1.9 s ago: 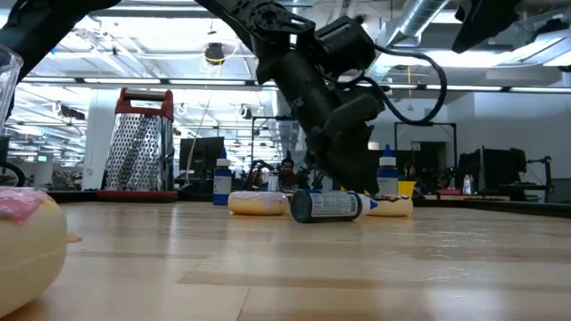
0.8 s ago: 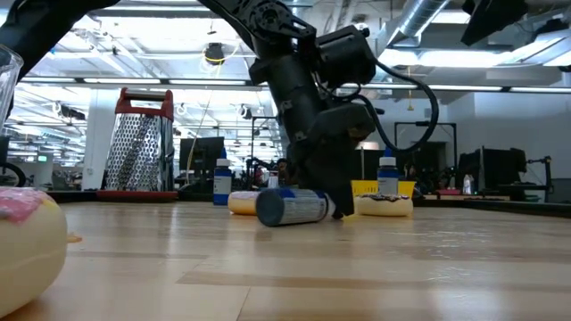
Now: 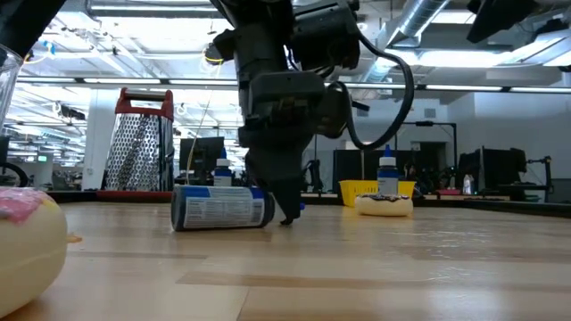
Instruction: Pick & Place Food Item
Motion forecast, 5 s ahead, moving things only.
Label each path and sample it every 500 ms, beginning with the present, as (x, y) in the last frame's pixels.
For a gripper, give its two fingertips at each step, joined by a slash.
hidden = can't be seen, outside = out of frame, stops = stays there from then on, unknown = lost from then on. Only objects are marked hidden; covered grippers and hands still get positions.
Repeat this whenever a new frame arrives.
dark bottle with blue nozzle: (232, 208) (231, 204) (236, 205) (235, 206) (246, 170) (258, 133) (268, 104) hidden hidden hidden hidden
robot's left gripper: (290, 219)/(295, 218) (292, 222)/(295, 222) (316, 163)/(316, 163) (273, 172)/(271, 173) (285, 201)/(285, 209) (284, 211)/(285, 215) (311, 57)/(311, 46) outside outside outside outside
robot's right gripper: (499, 13)/(473, 42) (498, 13)/(472, 41) (498, 13)/(472, 41) (497, 14)/(472, 42) (501, 13)/(475, 42) (504, 11)/(477, 40) (508, 8)/(479, 38) outside/(471, 23) outside/(457, 0) outside outside

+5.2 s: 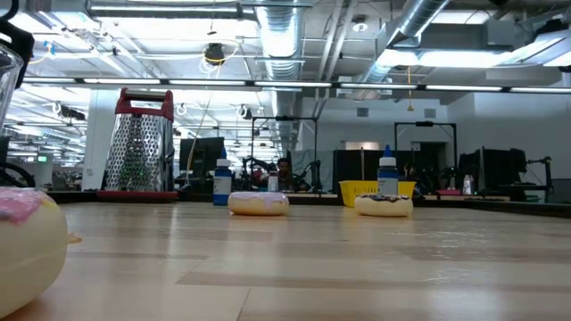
robot's right gripper: outside outside outside outside outside outside outside (383, 67)/(378, 80) (366, 91)/(368, 94) (388, 115)/(396, 121) (380, 111)/(393, 118)

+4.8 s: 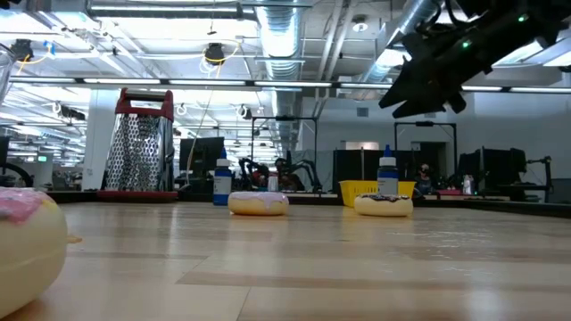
dark bottle with blue nozzle: (387, 179) (387, 179) (387, 179) (387, 179) (387, 165) (383, 97) (379, 28) (344, 26) (310, 25) (275, 24) (272, 24)
robot's right gripper: (381, 105)/(393, 115) (385, 123)/(398, 130) (383, 133)/(396, 140) (375, 162)/(390, 166) (375, 180)/(385, 181) (363, 132)/(369, 137) (378, 4)/(372, 26) outside outside/(263, 6) outside/(261, 9) outside/(260, 9)

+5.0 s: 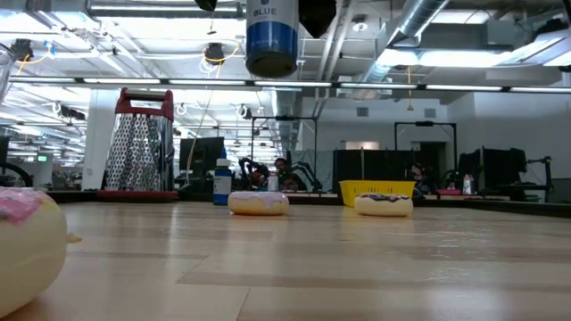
dark bottle with blue nozzle: (272, 24) (270, 26) (270, 26) (250, 26) hidden hidden hidden hidden hidden hidden hidden
robot's right gripper: outside/(260, 9) outside/(259, 11) outside/(258, 10) outside outside outside outside outside outside stops

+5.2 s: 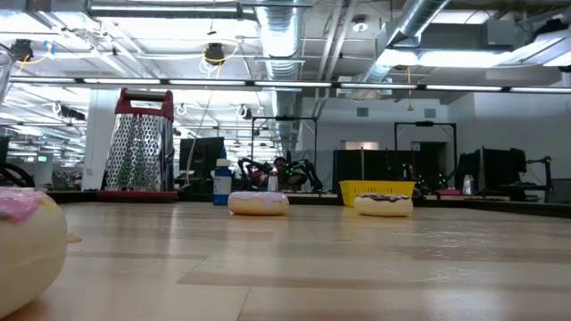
dark bottle with blue nozzle: (223, 179) (223, 179) (223, 179) (223, 179) (223, 179) (223, 179) (224, 178) (225, 177) (223, 165) (193, 102) (120, 30)
robot's left gripper: outside outside outside (213, 61)/(223, 58) (216, 100)/(229, 95) (224, 133)/(235, 131) (222, 139)/(232, 138) (225, 143)/(231, 143) (232, 134)/(234, 134) (202, 68)/(203, 66) outside

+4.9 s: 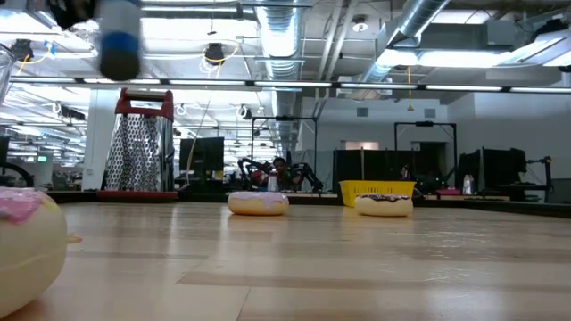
robot's left gripper: outside outside outside outside outside outside outside outside outside (153, 19)/outside (162, 128)/(109, 127)

